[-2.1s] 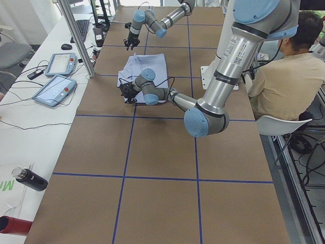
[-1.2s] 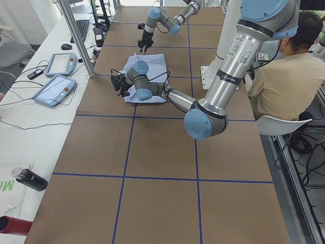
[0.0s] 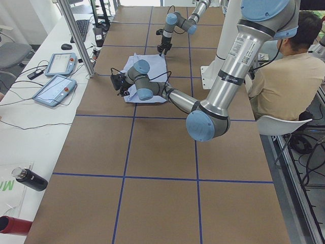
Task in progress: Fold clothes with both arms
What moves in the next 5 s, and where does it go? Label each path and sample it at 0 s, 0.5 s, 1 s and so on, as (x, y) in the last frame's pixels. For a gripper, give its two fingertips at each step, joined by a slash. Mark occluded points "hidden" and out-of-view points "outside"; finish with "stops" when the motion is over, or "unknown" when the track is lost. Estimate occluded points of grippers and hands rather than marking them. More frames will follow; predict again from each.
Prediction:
light blue shirt: (144, 78) (144, 78) (144, 78) (146, 77) (158, 74) (172, 71) (175, 70) stops
robot's left gripper: (118, 95)/(115, 87) (118, 95)/(115, 88) (118, 95)/(115, 87) (118, 94)/(115, 86) (121, 89)/(118, 81) (133, 87)/(130, 79) (154, 86)/(150, 78) (176, 89)/(171, 83) (183, 91)/(177, 85) stops
robot's right gripper: (160, 56)/(165, 55) (160, 56)/(164, 55) (161, 56)/(162, 55) (164, 53)/(164, 53) (185, 52)/(185, 52) (211, 53)/(211, 52) (200, 54)/(206, 49) (171, 48)/(179, 46) (161, 46)/(169, 43) stops

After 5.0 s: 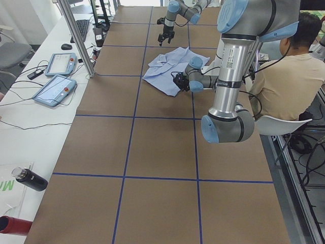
light blue shirt: (175, 70) (174, 70) (174, 70) (173, 70) (162, 74) (152, 77) stops
robot's left gripper: (182, 91)/(177, 85) (182, 91)/(176, 85) (180, 91)/(176, 87) (173, 88)/(173, 87) (145, 86)/(145, 85) (123, 86)/(123, 85) (124, 87)/(121, 78) (125, 90)/(123, 79) (126, 94)/(124, 83) stops
robot's right gripper: (161, 46)/(168, 43) (161, 47)/(169, 44) (161, 47)/(169, 45) (162, 48)/(169, 45) (162, 48)/(170, 46) (163, 50)/(171, 47) (161, 58)/(169, 56) (167, 71)/(172, 67) (176, 75)/(177, 68) (180, 77)/(178, 69) (182, 72)/(179, 63)

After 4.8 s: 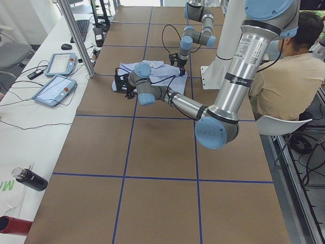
robot's right gripper: (181, 75)/(178, 67) (185, 63)/(181, 55) (186, 61)/(182, 53) (177, 65)/(174, 57) (168, 73)/(166, 65) (164, 71)/(161, 63) (163, 62)/(160, 54) (163, 57)/(160, 49) (158, 60)/(156, 52) (152, 66)/(150, 58) (146, 62)/(144, 53)

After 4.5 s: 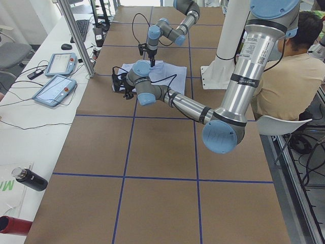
robot's right gripper: (152, 66)/(150, 58) (146, 61)/(144, 53) (146, 57)/(144, 49) (144, 56)/(143, 49) (152, 59)/(156, 53) (166, 65)/(174, 62) (176, 69)/(185, 67) (178, 70)/(186, 68) (178, 70)/(186, 68) (179, 70)/(186, 68) (181, 70)/(185, 69)

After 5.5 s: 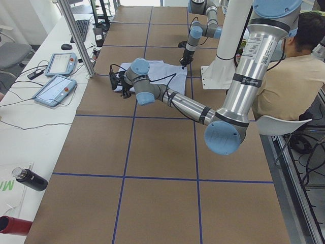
light blue shirt: (152, 77) (153, 77) (154, 76) (155, 76) (155, 76) (155, 76) (155, 76) (155, 76) (156, 76) (158, 75) (161, 75)
robot's left gripper: (122, 95)/(119, 83) (138, 87)/(134, 73) (168, 84)/(162, 72) (187, 87)/(181, 77) (190, 91)/(184, 82) (191, 91)/(185, 82) (191, 91)/(187, 84) (191, 91)/(187, 85) (189, 88)/(189, 87) (190, 83)/(190, 83) (198, 76)/(198, 76)
robot's right gripper: (183, 69)/(183, 68) (184, 63)/(184, 63) (185, 62)/(185, 62) (185, 62)/(185, 62) (185, 62)/(185, 62) (185, 62)/(186, 62) (185, 62)/(186, 62) (185, 62)/(186, 62) (185, 62)/(186, 62) (186, 61)/(186, 61) (192, 57)/(192, 57)

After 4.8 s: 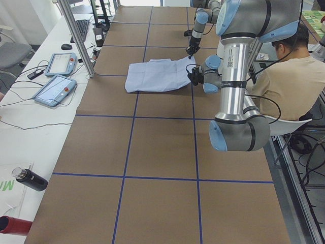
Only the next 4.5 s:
light blue shirt: (160, 75) (164, 75) (168, 76) (165, 76) (161, 77) (157, 77) (151, 78) (148, 79) (147, 79) (146, 79)
robot's left gripper: (194, 80)/(194, 79) (202, 70)/(202, 70) (196, 72)/(196, 72) (183, 67)/(183, 67) (170, 67)/(170, 67) (161, 69)/(161, 68) (154, 71)/(154, 71) (154, 69)/(154, 69) (148, 74)/(148, 74) (140, 80)/(140, 80)
robot's right gripper: (190, 59)/(190, 58) (196, 52)/(196, 52) (188, 51)/(188, 51) (174, 50)/(174, 50) (163, 50)/(163, 50) (153, 52)/(153, 52) (144, 55)/(145, 55) (144, 56)/(144, 56) (142, 58)/(142, 58) (137, 63)/(137, 63)

